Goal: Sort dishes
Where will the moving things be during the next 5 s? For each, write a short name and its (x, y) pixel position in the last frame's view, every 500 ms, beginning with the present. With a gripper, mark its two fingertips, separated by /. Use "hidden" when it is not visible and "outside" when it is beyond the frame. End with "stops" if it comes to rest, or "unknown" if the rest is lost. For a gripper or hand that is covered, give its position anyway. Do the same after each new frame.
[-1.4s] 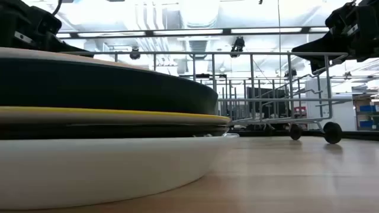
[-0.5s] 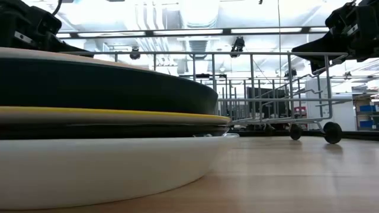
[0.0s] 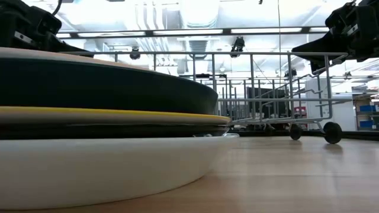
robot's left gripper: (93, 57)/(93, 57) (93, 57)/(93, 57) (93, 57)/(93, 57) (93, 57)/(93, 57) (93, 56)/(93, 56) (89, 24)/(89, 24) outside outside outside outside outside
robot's right gripper: (291, 53)/(291, 53) (291, 53)/(291, 53) (291, 53)/(291, 53) (291, 53)/(291, 53) (291, 49)/(291, 49) (291, 35)/(291, 35) (293, 20)/(293, 20) (296, 11)/(296, 11) outside outside outside

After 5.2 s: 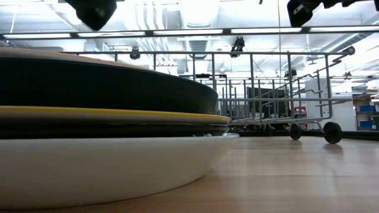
robot's left gripper: (110, 8)/(110, 8) (64, 26)/(64, 26) outside outside outside outside outside outside (21, 50)/(21, 50) (11, 65)/(14, 62) (6, 70)/(12, 66)
robot's right gripper: outside outside (289, 2)/(289, 2) (290, 2)/(290, 2) (295, 1)/(295, 1) (299, 12)/(299, 12) (294, 6)/(294, 6) stops

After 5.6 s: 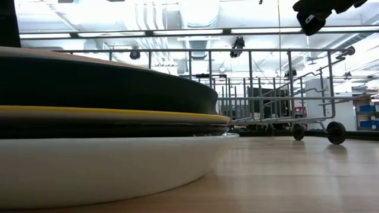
green glass plate: hidden hidden hidden hidden hidden hidden (92, 70) (92, 62) (82, 66) (73, 70) (69, 62)
robot's left gripper: (9, 71)/(15, 67) (14, 72)/(20, 68) (21, 74)/(28, 70) (21, 74)/(28, 70) (11, 100)/(18, 99) (9, 101)/(16, 99) (11, 101)/(15, 100) (12, 100)/(14, 100) (11, 88)/(13, 88) (16, 46)/(18, 45) (24, 29)/(25, 28)

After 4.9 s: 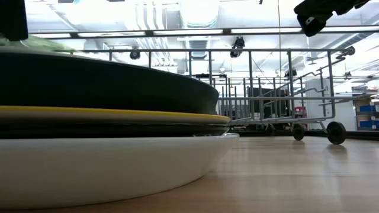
green glass plate: (68, 66) (72, 44) (116, 10) hidden hidden hidden (141, 22) (134, 39) (132, 53) (133, 62) (134, 69)
robot's left gripper: (19, 39)/(21, 39) (41, 9)/(41, 9) outside outside outside outside (129, 1)/(129, 1) (126, 19)/(126, 19) (129, 35)/(129, 35) (133, 46)/(133, 46) (135, 53)/(135, 53)

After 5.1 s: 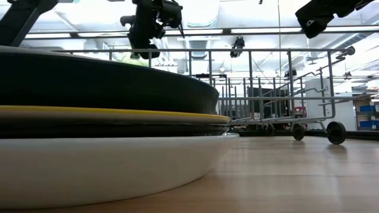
robot's left gripper: (135, 54)/(135, 54) (135, 54)/(135, 54) (135, 55)/(135, 55) (135, 55)/(135, 55) (135, 57)/(135, 57) (132, 65)/(132, 65) (131, 71)/(131, 71) (132, 74)/(132, 74) (133, 77)/(133, 78) (132, 76)/(135, 80) (138, 64)/(141, 69)

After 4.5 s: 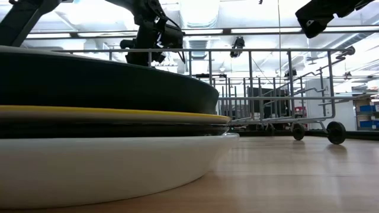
robot's left gripper: (132, 76)/(135, 80) (138, 64)/(141, 69) outside outside outside outside outside outside outside outside (7, 54)/outside
robot's right gripper: (297, 15)/(297, 15) (297, 15)/(297, 15) (294, 8)/(294, 8) (287, 5)/(287, 5) outside outside outside outside outside outside (168, 32)/(169, 34)

